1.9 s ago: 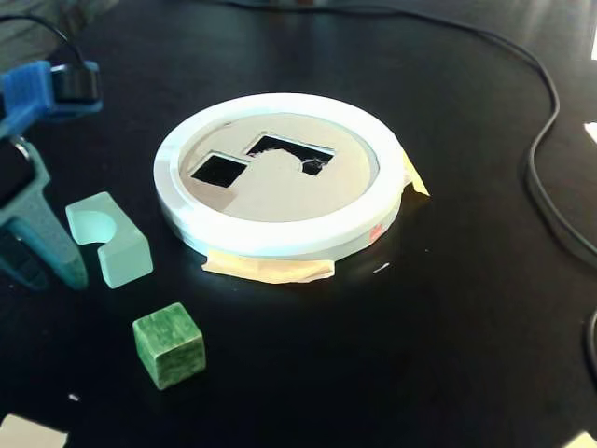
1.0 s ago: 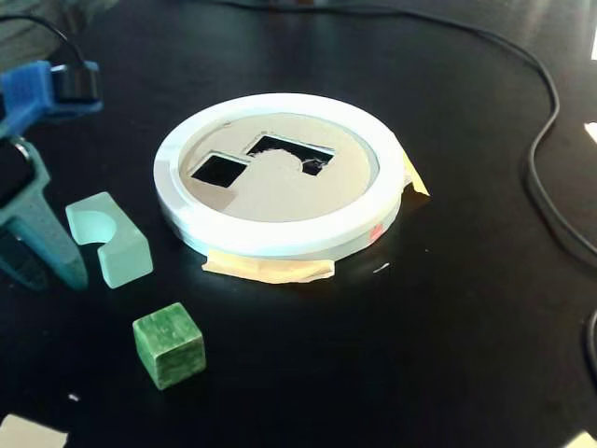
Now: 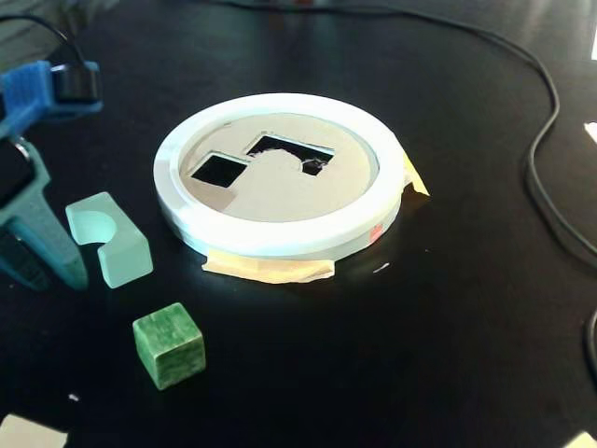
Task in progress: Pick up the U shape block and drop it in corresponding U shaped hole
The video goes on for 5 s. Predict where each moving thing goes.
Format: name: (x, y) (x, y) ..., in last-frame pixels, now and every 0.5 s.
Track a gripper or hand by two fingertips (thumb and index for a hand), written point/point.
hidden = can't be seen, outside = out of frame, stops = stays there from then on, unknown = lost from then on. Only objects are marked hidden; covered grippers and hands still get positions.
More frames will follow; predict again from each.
gripper: (43, 283)/(66, 288) (43, 283)/(66, 288) (43, 283)/(66, 288) (42, 283)/(66, 288) (94, 239)/(110, 242) (129, 135)/(123, 161) (94, 150)/(62, 202) (96, 177)/(60, 223) (93, 194)/(55, 238) (94, 205)/(51, 248) (93, 206)/(77, 223)

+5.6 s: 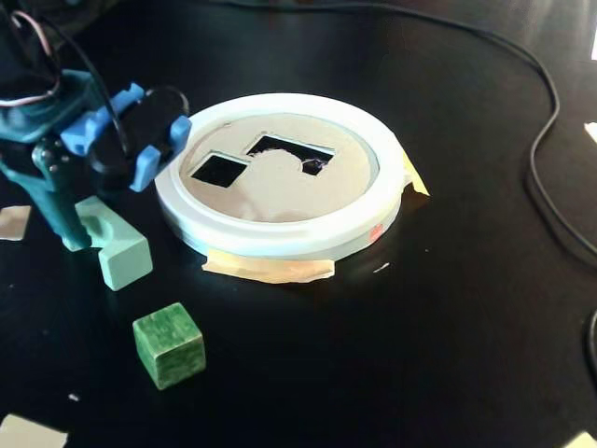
mint green U-shaped block: (109, 242) (99, 235) (114, 213) (150, 148) (196, 109) (231, 116) (261, 133) (283, 141) stops
human hand: outside outside outside (29, 62)/(21, 76) (36, 59)/(25, 73) (42, 56)/(29, 69) (48, 53)/(34, 65) (49, 53)/(34, 65) (48, 53)/(34, 65) (42, 57)/(28, 70) (35, 60)/(24, 73)
gripper: (83, 214)/(67, 229) (78, 215)/(78, 215) (114, 190)/(114, 190) (147, 143)/(147, 143) (190, 109)/(190, 109) (235, 100)/(235, 100) (244, 122)/(244, 122) (267, 130)/(267, 130) (268, 135)/(262, 155) (256, 97)/(248, 135) (202, 83)/(224, 114)

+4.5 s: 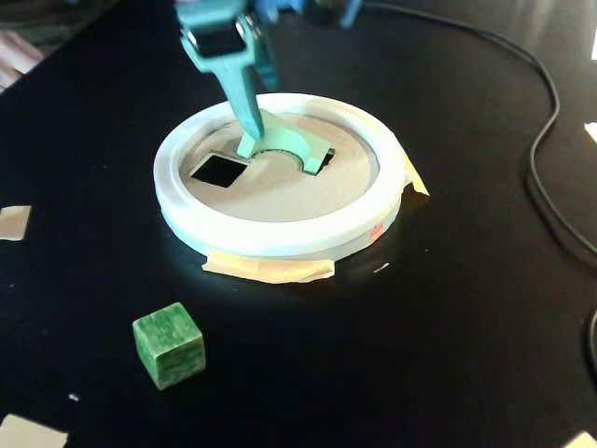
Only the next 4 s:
gripper: (256, 97)/(248, 135) (202, 83)/(224, 114) (189, 88)/(236, 107) (213, 110)/(280, 133) (226, 115)/(292, 136) (245, 115)/(310, 133) (258, 123)/(321, 140) (261, 143)/(328, 156) (244, 157)/(310, 172)

